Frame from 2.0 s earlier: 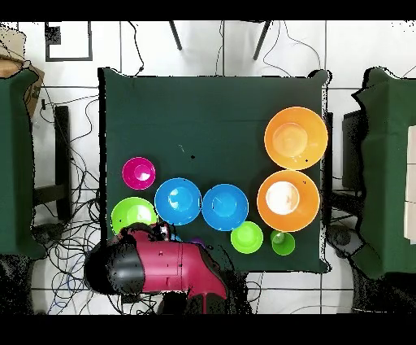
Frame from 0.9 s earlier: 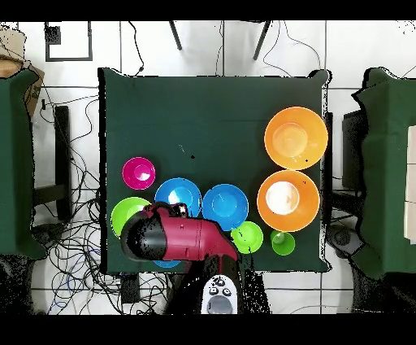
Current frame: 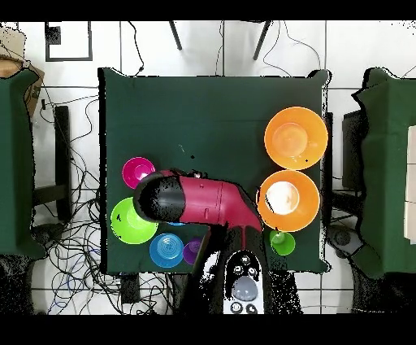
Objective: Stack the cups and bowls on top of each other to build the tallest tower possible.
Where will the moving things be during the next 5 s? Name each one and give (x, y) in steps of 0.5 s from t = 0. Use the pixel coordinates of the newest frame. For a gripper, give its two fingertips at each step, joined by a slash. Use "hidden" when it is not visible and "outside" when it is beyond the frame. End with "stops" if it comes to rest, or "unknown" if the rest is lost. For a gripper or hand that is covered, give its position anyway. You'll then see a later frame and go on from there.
robot gripper: (183, 193)/(196, 193) (189, 181)/(202, 181) (200, 167)/(213, 167) (210, 154)/(223, 154) (219, 142)/(232, 142) (226, 134)/(239, 134) (236, 126)/(249, 126) (243, 118)/(256, 118) (249, 115)/(262, 115) (260, 118)/(273, 118) (268, 122)/(281, 122)

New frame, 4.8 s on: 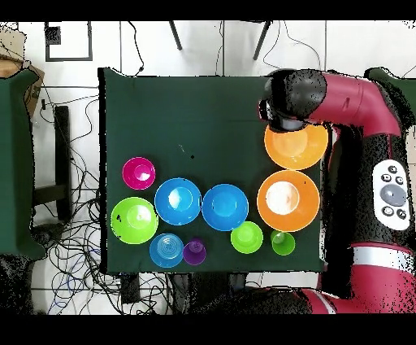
robot gripper: (268, 120)/(281, 120) (268, 124)/(281, 124) (263, 128)/(276, 128) (259, 131)/(272, 131) (257, 131)/(270, 131) (253, 130)/(266, 130) (251, 131)/(264, 131) (250, 132)/(263, 132) (250, 133)/(263, 133) (253, 134)/(266, 134) (255, 136)/(268, 136)

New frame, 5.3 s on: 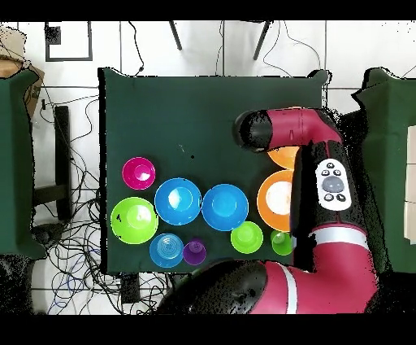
large orange bowl: (296, 138) (296, 138) (295, 137) (295, 137) (296, 137) (297, 137) (300, 133) (303, 128) (302, 127) (297, 129) (292, 131)
robot gripper: (257, 138)/(270, 138) (258, 140)/(271, 140) (259, 141)/(272, 141) (260, 141)/(272, 141) (261, 141)/(272, 141) (265, 139)/(271, 139) (269, 137)/(273, 137) (272, 135)/(276, 135) (271, 136)/(275, 136) (267, 138)/(271, 138) (262, 140)/(265, 140)

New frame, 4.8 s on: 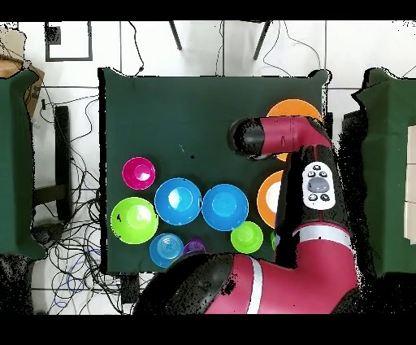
large orange bowl: (294, 131) (288, 132) (281, 133) (269, 136) (259, 138) (252, 139) (245, 139) (235, 139) (229, 139) (228, 139) (226, 140)
robot gripper: (264, 140)/(268, 140) (258, 141)/(262, 141) (250, 142)/(254, 142) (238, 145)/(242, 145) (228, 146)/(232, 146) (221, 147)/(225, 147) (214, 147)/(218, 147) (203, 147)/(207, 147) (198, 148)/(202, 148) (195, 148)/(201, 148) (191, 148)/(203, 148)

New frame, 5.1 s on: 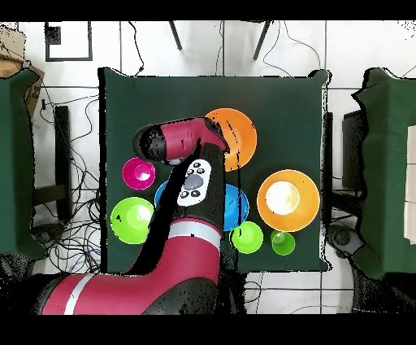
robot gripper: (190, 148)/(203, 148) (189, 149)/(202, 149) (184, 153)/(197, 153) (184, 162)/(197, 162) (179, 171)/(192, 171) (172, 185)/(185, 185) (172, 199)/(185, 199) (178, 205)/(191, 205) (187, 210)/(200, 210) (191, 222)/(204, 222) (190, 230)/(203, 230)

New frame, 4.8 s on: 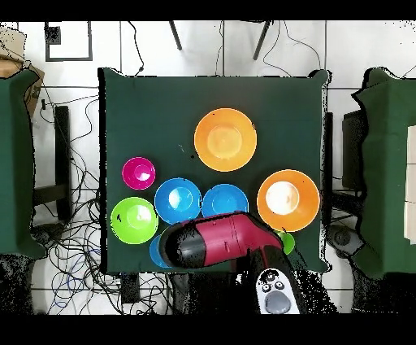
robot gripper: (191, 228)/(204, 228) (189, 233)/(202, 232) (190, 238)/(203, 236) (191, 243)/(204, 241) (189, 249)/(202, 247) (188, 255)/(202, 253) (189, 260)/(202, 258) (191, 266)/(204, 264) (193, 273)/(206, 271) stops

